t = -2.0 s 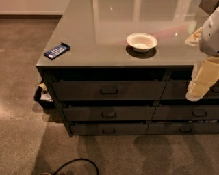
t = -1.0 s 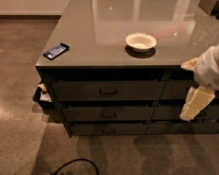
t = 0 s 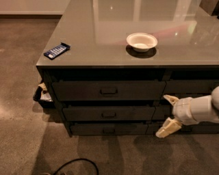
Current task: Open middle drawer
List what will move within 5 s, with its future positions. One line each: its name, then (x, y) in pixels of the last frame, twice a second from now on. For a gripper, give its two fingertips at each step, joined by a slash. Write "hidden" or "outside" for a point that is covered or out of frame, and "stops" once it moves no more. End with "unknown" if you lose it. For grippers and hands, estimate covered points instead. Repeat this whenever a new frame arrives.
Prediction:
robot gripper: (164, 96)/(158, 136) (151, 99)/(146, 134) (145, 101)/(141, 135) (141, 105)/(139, 138) (136, 109)/(134, 140) (131, 110)/(128, 140) (126, 109)/(123, 138) (122, 106)/(118, 134) (122, 104)/(119, 133) (125, 103)/(121, 130) (127, 103)/(123, 130)

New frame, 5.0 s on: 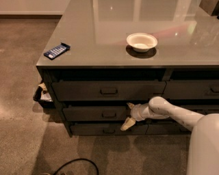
dark gray drawer with metal handle: (109, 113) (109, 113) (109, 113) (109, 114) (108, 115) (109, 117) (109, 119) stops
robot gripper: (127, 103)/(123, 130) (128, 104)/(123, 131) (128, 104)/(122, 132) (127, 106)/(122, 125) (126, 109)/(124, 118) (124, 113)/(124, 120) (124, 118)/(123, 128) (131, 111)/(128, 141) (132, 111)/(129, 141) (134, 112)/(130, 141) (136, 114)/(131, 142)

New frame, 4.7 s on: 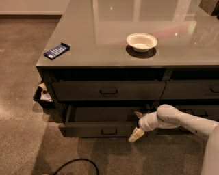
dark gray drawer with metal handle: (109, 121) (109, 121) (109, 121) (109, 121) (109, 124) (109, 126) (109, 126) (109, 125) (109, 124) (109, 124) (109, 126)
robot gripper: (135, 112)/(131, 141) (136, 114)/(131, 142) (135, 117)/(130, 143) (133, 120)/(130, 142) (132, 124)/(130, 142) (132, 129)/(131, 141) (131, 129)/(130, 139) (132, 126)/(130, 140) (134, 119)/(132, 148) (134, 123)/(132, 154) (135, 128)/(132, 157)

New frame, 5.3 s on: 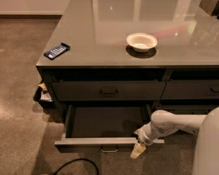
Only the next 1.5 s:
dark gray drawer with metal handle: (109, 129) (109, 133) (109, 139) (109, 140)
robot gripper: (134, 132)/(132, 157) (137, 143)/(136, 158) (140, 156)/(141, 163) (143, 147)/(142, 172)

